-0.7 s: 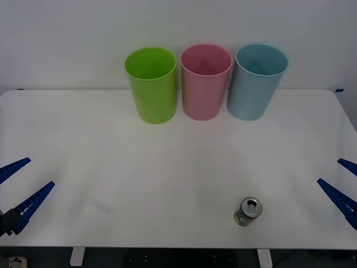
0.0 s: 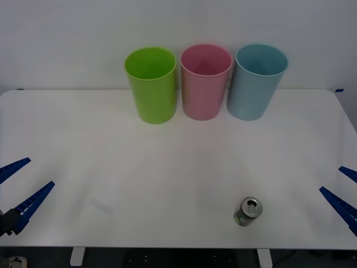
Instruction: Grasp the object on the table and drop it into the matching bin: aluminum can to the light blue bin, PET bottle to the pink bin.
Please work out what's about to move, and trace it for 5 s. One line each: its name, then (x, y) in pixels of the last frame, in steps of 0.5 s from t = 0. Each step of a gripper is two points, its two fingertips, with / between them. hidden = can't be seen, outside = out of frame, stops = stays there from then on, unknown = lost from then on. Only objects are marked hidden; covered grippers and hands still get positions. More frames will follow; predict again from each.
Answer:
black aluminum soda can: (248, 212) (248, 212) (248, 212) (248, 212) (248, 212) (248, 212) (248, 211) (248, 210) (250, 204) (257, 185) (278, 155)
robot's right gripper: (324, 187)/(341, 169) (321, 210)/(340, 184) (308, 228)/(326, 195) (285, 236)/(300, 202) (257, 231)/(273, 199) (233, 222)/(252, 193) (231, 220)/(246, 196) (238, 208)/(239, 206) (239, 202)/(240, 201) (243, 183)/(245, 181) (262, 151)/(264, 150)

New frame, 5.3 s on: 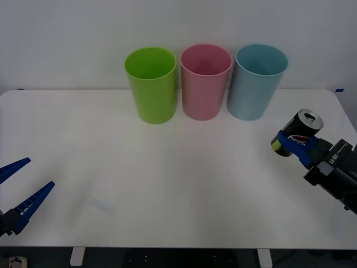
black aluminum soda can: (297, 133) (313, 92) (321, 52) (301, 39) (281, 34) hidden hidden hidden hidden hidden hidden
robot's right gripper: (282, 127)/(283, 126) (299, 84)/(301, 83) (305, 47)/(307, 46) (289, 35)/(290, 34) (268, 30)/(270, 30) (261, 33)/(268, 32) (249, 35)/(278, 29) (255, 37)/(284, 29) (269, 69)/(295, 56) (287, 120)/(309, 98) (296, 163)/(316, 133)

